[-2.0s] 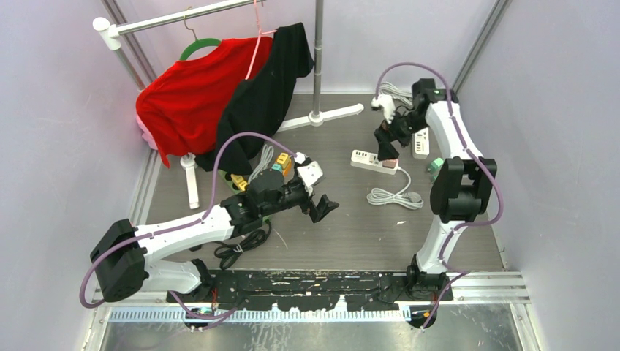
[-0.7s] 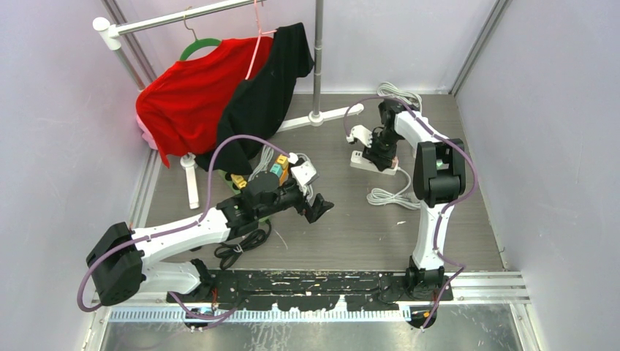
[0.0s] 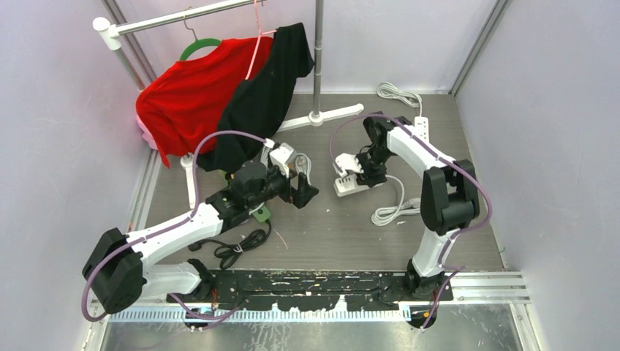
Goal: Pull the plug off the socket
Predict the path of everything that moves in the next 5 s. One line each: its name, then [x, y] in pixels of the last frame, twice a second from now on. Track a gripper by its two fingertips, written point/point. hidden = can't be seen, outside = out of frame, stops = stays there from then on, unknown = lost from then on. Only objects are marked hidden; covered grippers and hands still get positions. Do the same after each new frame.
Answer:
white power strip: [356, 183] [353, 213] [351, 228] stops
robot's left gripper: [298, 174]/[318, 190] [292, 185]/[311, 198] [296, 185]/[314, 198] [296, 185]/[313, 198] [306, 189]/[322, 198] [321, 201]/[341, 216] [324, 226]/[343, 242] [327, 227]/[346, 243] [333, 231]/[350, 244] stops
robot's right gripper: [369, 187]/[363, 174] [363, 226]/[351, 216] [365, 231]/[348, 211] [371, 231]/[358, 206] [365, 205]/[373, 182] [366, 188]/[382, 177] [370, 191]/[388, 181] [370, 191]/[389, 187] [366, 197]/[385, 190] [361, 213]/[380, 202] [359, 214]/[372, 204]

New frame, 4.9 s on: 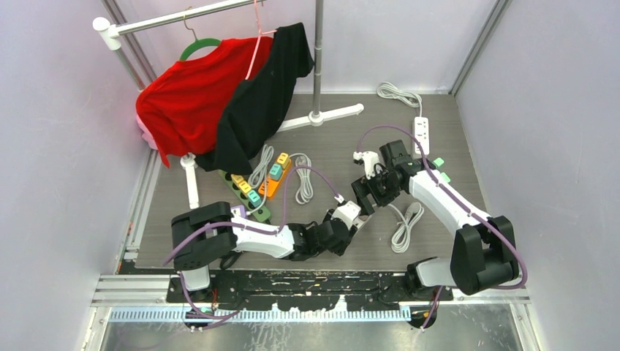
robot's right gripper: [360, 214]/[376, 202] [360, 215]/[369, 207] [360, 214]/[369, 207] [356, 217]/[365, 210] [357, 215]/[366, 209] [353, 215]/[362, 208] [355, 214]/[364, 207] [357, 213]/[366, 206] stops

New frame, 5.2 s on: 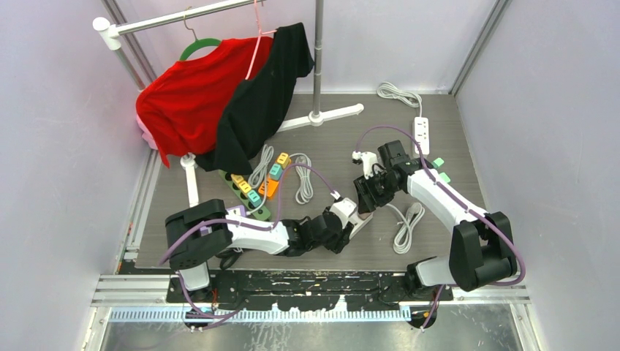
pink plug: [365, 212] [365, 213] [367, 212] [365, 213] [368, 212] [367, 213] [369, 212] [369, 211] [368, 209] [373, 204] [399, 187]
robot's right gripper: [361, 211]/[370, 205] [358, 212]/[367, 206] [361, 212]/[370, 206] [361, 211]/[371, 205] [363, 210]/[372, 205] [363, 211]/[372, 204] [364, 209]/[373, 204] [364, 210]/[374, 203] [365, 208]/[375, 203] [367, 201]/[376, 197] [394, 179]/[407, 179]

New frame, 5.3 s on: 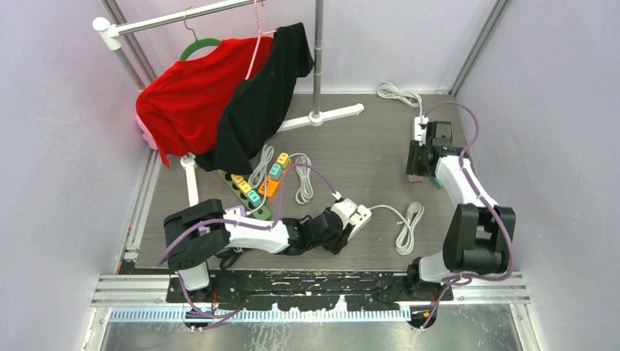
white power strip: [351, 226] [351, 226] [351, 226] [351, 229] [350, 237] [353, 243] [353, 243] [351, 243] [349, 240] [349, 227] [359, 194]
robot's left gripper: [334, 232]/[345, 241] [335, 233]/[345, 242] [335, 233]/[345, 242] [335, 234]/[344, 244] [332, 240]/[339, 252] [334, 244]/[340, 258] [335, 243]/[340, 257] [334, 242]/[340, 255] [330, 238]/[338, 254] [310, 226]/[325, 246] [288, 228]/[308, 248]
robot's right gripper: [410, 172]/[423, 174] [417, 170]/[432, 172] [410, 170]/[428, 171] [384, 183]/[397, 174] [379, 237]/[375, 212] [373, 247]/[364, 218] [370, 250]/[358, 223] [366, 245]/[359, 229] [364, 245]/[357, 229] [366, 238]/[361, 221] [370, 206]/[375, 194]

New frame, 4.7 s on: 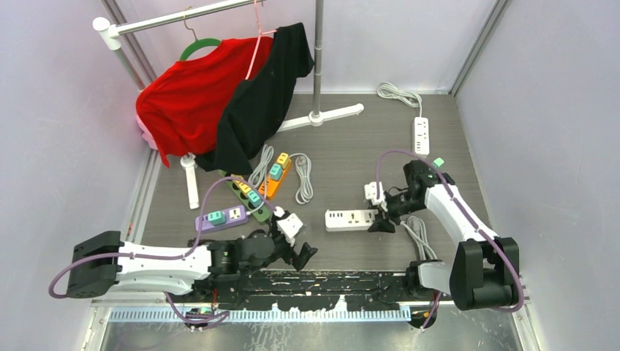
white power strip: [350, 220] [364, 181] [385, 136] [398, 128] stops
robot's left gripper: [299, 225]/[318, 248] [286, 228]/[306, 247] [279, 228]/[299, 246] [277, 229]/[299, 248] [283, 226]/[305, 245] [284, 220]/[308, 239] [268, 198]/[294, 207] [266, 181]/[292, 187] [267, 166]/[288, 177] [271, 171]/[286, 180] [278, 173]/[290, 179]
robot's right gripper: [368, 229]/[366, 213] [371, 194]/[379, 185] [383, 147]/[396, 147] [391, 137]/[404, 140] [390, 140]/[407, 142] [394, 137]/[414, 138] [373, 158]/[391, 149] [370, 184]/[386, 174] stops

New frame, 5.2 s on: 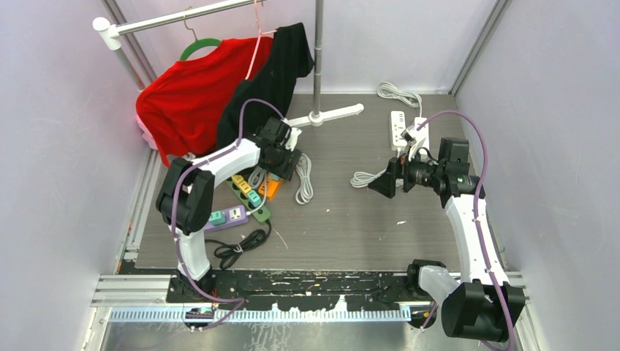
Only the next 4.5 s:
orange power strip: [275, 177] [277, 179] [291, 193] [312, 214] [330, 230] [330, 229] [329, 229] [330, 228] [330, 230] [331, 235]
teal plug: [276, 171] hidden hidden hidden hidden hidden [332, 226] [332, 226] [333, 227] [334, 231]
robot's left gripper: [276, 172]/[291, 179] [270, 174]/[285, 182] [285, 187]/[297, 194] [313, 215]/[323, 225] [326, 210]/[342, 230] [314, 205]/[332, 227] [313, 221]/[326, 248] [314, 231]/[325, 259] [318, 228]/[330, 254] [320, 228]/[330, 249]
robot's right gripper: [370, 184]/[385, 172] [370, 184]/[385, 172] [370, 184]/[385, 172] [370, 185]/[385, 173] [370, 187]/[385, 174] [367, 193]/[380, 177] [359, 238]/[351, 209] [350, 229]/[341, 209] [348, 223]/[343, 212] [350, 227]/[345, 218]

